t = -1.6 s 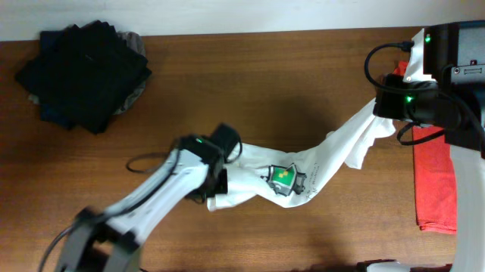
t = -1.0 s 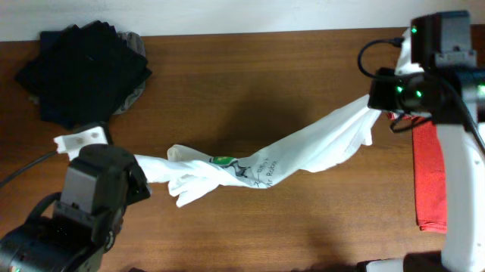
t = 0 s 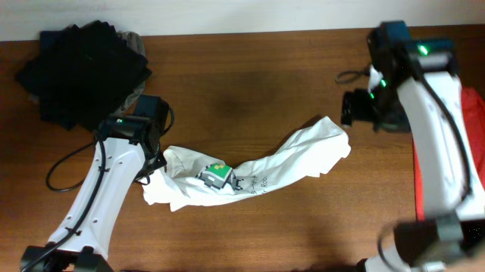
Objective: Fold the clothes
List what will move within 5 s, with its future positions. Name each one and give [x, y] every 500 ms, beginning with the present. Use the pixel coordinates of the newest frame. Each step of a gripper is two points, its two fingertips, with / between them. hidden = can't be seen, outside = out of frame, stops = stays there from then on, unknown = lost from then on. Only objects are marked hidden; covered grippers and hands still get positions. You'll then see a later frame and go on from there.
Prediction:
white printed t-shirt: [252, 172] [252, 172] [252, 172] [252, 172] [249, 170] [243, 163] [240, 156] [241, 150] stops
robot's right gripper: [347, 127]/[386, 132] [272, 192]/[298, 190] [269, 195]/[280, 194] [261, 180]/[289, 179] [264, 165]/[289, 164] [276, 165]/[277, 165] [275, 103]/[296, 105] [319, 128]/[352, 138] [308, 148]/[331, 153] [309, 153]/[322, 156] [319, 151]/[320, 151]

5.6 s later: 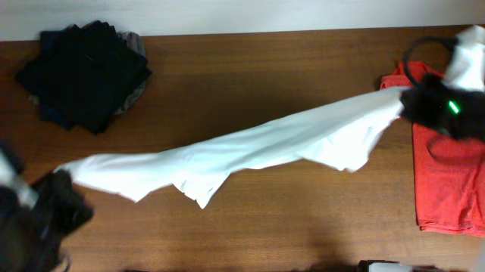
white printed t-shirt: [254, 148] [292, 196] [277, 179] [271, 173] [271, 173] [271, 173] [271, 173] [271, 173] [271, 173] [267, 170] [253, 169]
robot's left gripper: [65, 175]/[65, 175] [59, 195]/[59, 195] [134, 157]/[134, 157] [157, 169]/[157, 169] [158, 170]/[158, 170] [159, 171]/[159, 171] [159, 171]/[159, 171] [159, 171]/[159, 171] [158, 172]/[158, 172] [155, 169]/[155, 169] [75, 186]/[75, 186]
robot's right gripper: [409, 98]/[409, 98] [424, 106]/[424, 106] [361, 91]/[362, 92] [314, 108]/[342, 112] [355, 114]/[387, 121] [336, 135]/[358, 141] [339, 133]/[352, 137] [339, 129]/[353, 132] [333, 132]/[333, 132] [344, 114]/[344, 114] [390, 83]/[391, 83]

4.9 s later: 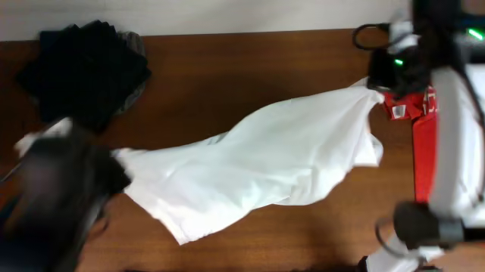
white printed t-shirt: [254, 160] [250, 205] [250, 166] [253, 160] stops
robot's left gripper: [101, 162]/[101, 162] outside [42, 73]/[42, 73] [123, 64]/[153, 55] [111, 80]/[153, 69] [78, 133]/[132, 118] [92, 193]/[144, 180] [129, 246]/[170, 230] [145, 240]/[181, 222] [155, 262]/[189, 243] [162, 258]/[194, 239]
robot's right gripper: [377, 81]/[377, 81] [433, 113]/[433, 113] [422, 55]/[423, 55] [353, 43]/[391, 54] [365, 62]/[406, 74] [375, 77]/[420, 91] [361, 145]/[404, 159] [341, 171]/[378, 185] [340, 166]/[376, 180] [340, 160]/[376, 175] [340, 160]/[376, 174]

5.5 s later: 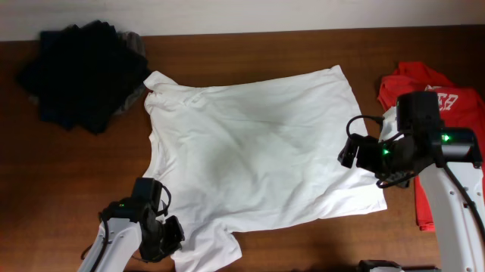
robot's right gripper: [341, 157]/[377, 171] [358, 170]/[392, 193] [391, 188]/[414, 221] [375, 200]/[393, 232] [378, 199]/[392, 226] [377, 194]/[394, 219] [378, 198]/[386, 210] [383, 206]/[383, 207] [369, 193]/[393, 222] [364, 194]/[388, 222] [377, 206]/[379, 209]

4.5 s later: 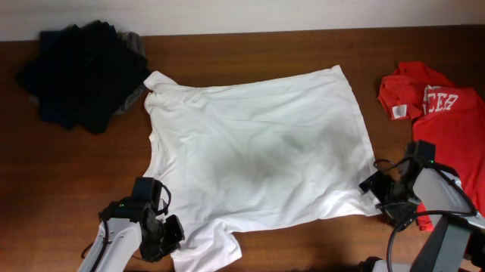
white printed t-shirt: [254, 160] [256, 160] [258, 159] [259, 154] [259, 142] [258, 134] stops
robot's left gripper: [179, 247]/[179, 247] [179, 247]/[179, 247] [180, 238]/[180, 238] [172, 222]/[172, 222] [157, 193]/[157, 193] [155, 170]/[155, 170] [160, 154]/[160, 154] [156, 146]/[156, 146] [141, 154]/[164, 141] [175, 158]/[175, 158] [180, 171]/[180, 171]
robot's right gripper: [364, 194]/[388, 222] [377, 206]/[379, 209] [391, 206]/[391, 206] [400, 203]/[400, 204] [408, 175]/[408, 176] [391, 136]/[391, 136] [388, 132]/[388, 132] [374, 123]/[374, 123] [359, 117]/[385, 139] [351, 127]/[351, 127] [339, 148]/[339, 149]

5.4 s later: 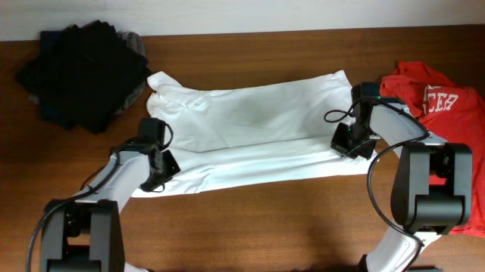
robot's left gripper: [163, 179]/[163, 179] [143, 198]/[143, 198] [128, 197]/[138, 189] [151, 183]/[151, 183] [173, 185]/[173, 185] [147, 182]/[147, 182] [140, 128]/[174, 114] [177, 106]/[208, 96] [181, 116]/[208, 98] [177, 112]/[202, 93] [186, 108]/[197, 99]
robot's right gripper: [343, 155]/[343, 155] [350, 169]/[350, 169] [357, 150]/[380, 162] [350, 148]/[350, 148] [347, 160]/[348, 160] [356, 156]/[356, 156] [337, 124]/[372, 137] [335, 129]/[369, 140] stops

